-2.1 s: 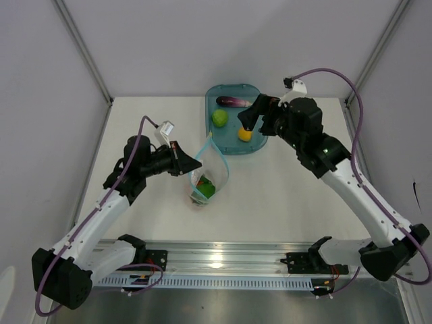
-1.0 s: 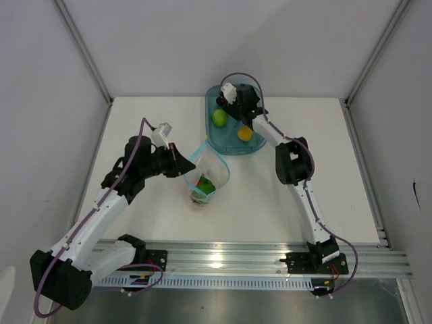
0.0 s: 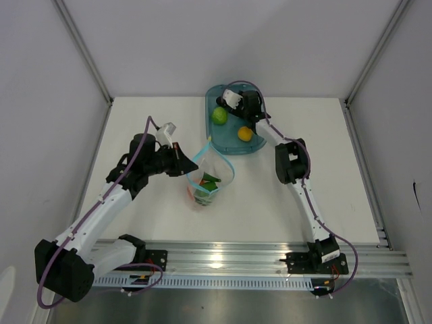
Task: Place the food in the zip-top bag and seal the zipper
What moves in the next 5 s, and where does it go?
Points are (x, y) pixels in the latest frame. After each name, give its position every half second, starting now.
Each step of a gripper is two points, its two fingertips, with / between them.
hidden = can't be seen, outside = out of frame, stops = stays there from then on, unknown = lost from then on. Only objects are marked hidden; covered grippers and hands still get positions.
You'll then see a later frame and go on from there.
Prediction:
clear zip-top bag with blue zipper: (209, 175) (209, 175) (209, 175) (209, 175) (208, 174) (203, 171) (194, 169) (189, 167) (187, 167) (184, 166) (184, 165)
teal plastic tray: (236, 119) (236, 119) (235, 119) (232, 119) (228, 120) (226, 120) (226, 120) (228, 120) (231, 119) (235, 121) (236, 121)
purple eggplant: (234, 103) (232, 102) (229, 105) (227, 106) (223, 106) (220, 105) (218, 104) (219, 104) (220, 104) (224, 105) (225, 105)
light green round fruit: (219, 115) (219, 116) (219, 116) (217, 118) (212, 119) (210, 119) (210, 116) (214, 114) (216, 115) (220, 115) (221, 115)
yellow lemon: (245, 134) (245, 134) (245, 134) (243, 134) (240, 134) (238, 134) (240, 136) (242, 136) (246, 136) (240, 138) (234, 139)
red-orange tomato: (203, 185) (204, 185) (203, 185) (203, 184) (202, 183) (198, 180) (191, 178) (187, 178) (186, 179) stops
dark green cucumber: (211, 178) (211, 178) (212, 178) (213, 178) (211, 177) (208, 175) (203, 172) (199, 171) (196, 171) (194, 170) (193, 170)
green pepper: (207, 188) (208, 188) (207, 188) (208, 187) (207, 187) (205, 185) (199, 183) (195, 183) stops
robot's left gripper: (198, 167)/(198, 167) (198, 167)/(198, 167) (198, 167)/(198, 167) (200, 167)/(200, 167) (197, 164)/(197, 164) (191, 162)/(191, 162) (179, 159)/(179, 159) (176, 157)/(176, 157) (172, 156)/(172, 156) (168, 154)/(168, 154) (168, 154)/(168, 154)
robot's right gripper: (243, 110)/(249, 100) (244, 109)/(245, 108) (239, 105)/(244, 99) (232, 106)/(236, 100) (222, 113)/(226, 104) (223, 111)/(223, 111) (235, 116)/(235, 116) (240, 116)/(240, 116) (254, 129)/(254, 129) (257, 138)/(257, 138) (234, 112)/(250, 105)

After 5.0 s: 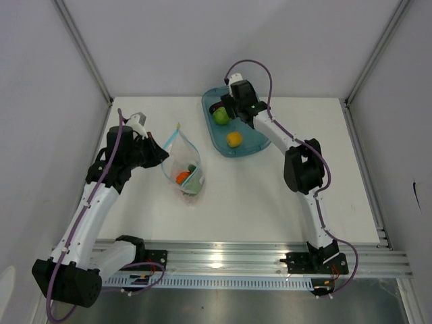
clear zip-top bag with blue zipper: (184, 165) (184, 164) (184, 164) (185, 164) (185, 164) (187, 166) (189, 167) (191, 169) (191, 171) (192, 173) (182, 176)
light green round fruit: (221, 115) (221, 115) (222, 115) (222, 114) (222, 113) (216, 125) (208, 146) (200, 168) (198, 175) (197, 180) (182, 190)
red-orange tomato: (183, 178) (182, 177) (181, 176) (181, 177) (181, 177) (184, 177) (185, 177) (187, 177) (185, 177) (182, 178) (174, 173)
dark green cucumber: (193, 170) (193, 169) (192, 168) (192, 168) (192, 168) hidden hidden hidden hidden (188, 172) (184, 175)
green pepper: (192, 184) (191, 181) (189, 180) (189, 180) (189, 180) (191, 181) (192, 182) (192, 184) (191, 186) (188, 187) (175, 185)
robot's left gripper: (168, 154)/(168, 154) (170, 153)/(170, 153) (174, 153)/(174, 153) (174, 154)/(174, 154) (174, 156)/(174, 156) (179, 161)/(179, 161) (181, 159)/(181, 159) (182, 158)/(182, 158) (182, 158)/(182, 158) (181, 160)/(181, 160) (169, 155)/(169, 155)
robot's right gripper: (234, 112)/(250, 104) (219, 108)/(238, 107) (218, 111)/(233, 114) (215, 115)/(227, 119) (219, 115)/(230, 118) (197, 124)/(213, 118) (193, 160)/(209, 151) (188, 167)/(207, 156) (191, 156)/(214, 145) (229, 101)/(249, 110) (220, 92)/(231, 107)

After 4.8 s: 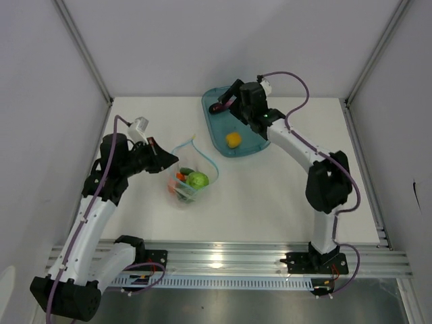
clear zip-top bag with blue zipper: (192, 174) (178, 175) (177, 173) (176, 173) (177, 173) (177, 175) (178, 177) stops
light green round fruit: (197, 182) (177, 191) (179, 188) (177, 189) (178, 189) (179, 190) (179, 193) stops
red-orange tomato: (181, 178) (171, 171) (168, 173) (167, 172) (168, 172) (169, 173) (170, 175) stops
dark green cucumber: (188, 172) (182, 175) (181, 171) (179, 170) (179, 171) (180, 172) (181, 175) stops
green pepper: (187, 188) (171, 185) (172, 185) (170, 184) (171, 185) (171, 186) stops
robot's left gripper: (177, 158)/(177, 158) (164, 150)/(164, 150) (163, 151)/(163, 151) (163, 151)/(163, 151) (163, 151)/(163, 151) (164, 152)/(164, 152) (165, 155)/(165, 155) (167, 155)/(167, 155) stops
robot's right gripper: (221, 98)/(237, 111) (220, 95)/(228, 109) (218, 102)/(225, 115) (219, 101)/(225, 113) (221, 105)/(223, 112) (222, 107)/(224, 111) (218, 110)/(224, 115) (226, 89)/(235, 93) (223, 101)/(232, 104) (217, 99)/(226, 101) (223, 95)/(232, 98)

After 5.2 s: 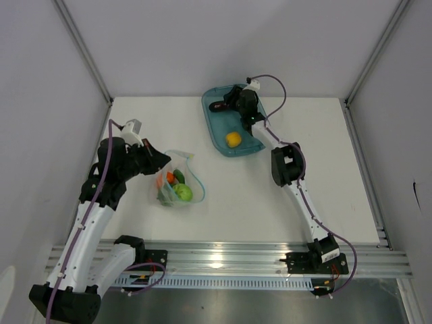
purple eggplant: (226, 105) (226, 108) (227, 111) (226, 111) (227, 111) (230, 114) (235, 120) (241, 123) (243, 124) (242, 123) (239, 119)
yellow lemon: (234, 139) (236, 139) (239, 138) (255, 137) (252, 135) (254, 135) stops
robot's left gripper: (170, 157)/(170, 157) (170, 159)/(170, 159) (171, 160)/(171, 160) (171, 160)/(171, 160) (171, 160)/(171, 160) (171, 160)/(171, 160) (172, 164)/(172, 164) stops
robot's right gripper: (225, 97)/(233, 100) (225, 104)/(233, 107) (224, 97)/(235, 99) (218, 106)/(229, 107) (212, 103)/(223, 103) (213, 106)/(224, 106) (229, 119)/(242, 119) (232, 108)/(248, 100) (236, 124)/(252, 114) (231, 128)/(246, 130) (233, 128)/(242, 130)

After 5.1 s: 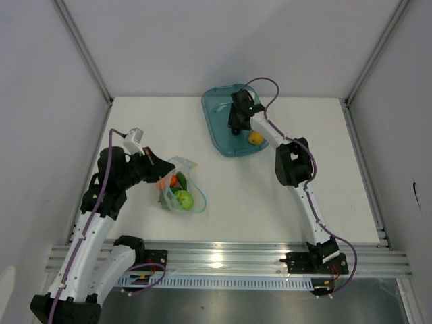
clear zip-top bag with blue zipper: (180, 186) (184, 186) (190, 186) (192, 186) (192, 190) (200, 192) (199, 192) (198, 192) stops
purple eggplant: (238, 119) (218, 103) (225, 173) (207, 204) (194, 190) (192, 190) (191, 193) (191, 194) stops
light green round fruit: (183, 200) (187, 198) (192, 199) (192, 201) (194, 202) (207, 200) (207, 203) (206, 204) (205, 205) stops
red-orange tomato: (171, 181) (173, 182) (177, 182) (179, 182) (179, 186) (182, 193) (181, 194) (180, 194) stops
dark green cucumber: (182, 181) (185, 182) (190, 182) (192, 182) (194, 181) hidden (197, 188) stops
green pepper: (173, 193) (176, 194) (181, 194) (183, 194) (184, 196) (193, 205) (192, 207) (192, 207) stops
robot's left gripper: (174, 165)/(174, 165) (183, 168)/(183, 168) (187, 167)/(187, 167) (189, 168)/(189, 168) (188, 172)/(188, 172) (189, 172)/(189, 172) (189, 173)/(189, 173) (189, 174)/(189, 174) (189, 176)/(189, 176) stops
robot's right gripper: (232, 126)/(241, 128) (215, 111)/(225, 111) (225, 183)/(233, 179) (210, 217)/(217, 213) (192, 199)/(201, 196) (186, 190)/(202, 186) (204, 174)/(223, 169) (239, 153)/(261, 154) (248, 129)/(269, 132) (244, 121)/(261, 123) (246, 132)/(263, 133)

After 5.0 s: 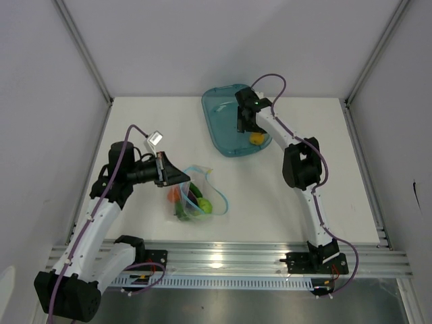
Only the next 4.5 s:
clear zip-top bag with blue zipper: (196, 194) (196, 194) (196, 194) (196, 195) (195, 198) (193, 201) (193, 201) stops
light green round fruit: (203, 207) (203, 207) (203, 207) (203, 208) (200, 210) (198, 213) (198, 212) (196, 216) stops
yellow lemon: (257, 138) (255, 139) (247, 134) hidden (211, 190) (199, 198) (200, 198) (197, 200) stops
green pepper: (188, 207) (188, 207) (188, 207) (188, 208) (186, 208) (184, 210) (183, 210) stops
robot's left gripper: (190, 178)/(190, 178) (190, 179)/(190, 179) (190, 179)/(190, 179) (190, 180)/(190, 180) (191, 183)/(191, 183) (190, 186)/(190, 186) (190, 188)/(190, 188) (189, 194)/(189, 194) stops
robot's right gripper: (246, 132)/(263, 133) (249, 137)/(262, 137) (242, 132)/(255, 131) (223, 151)/(238, 147) (201, 199)/(213, 190) (191, 200)/(203, 191) (193, 193)/(211, 181) (209, 195)/(230, 183) (217, 206)/(237, 197) (211, 212)/(217, 208)

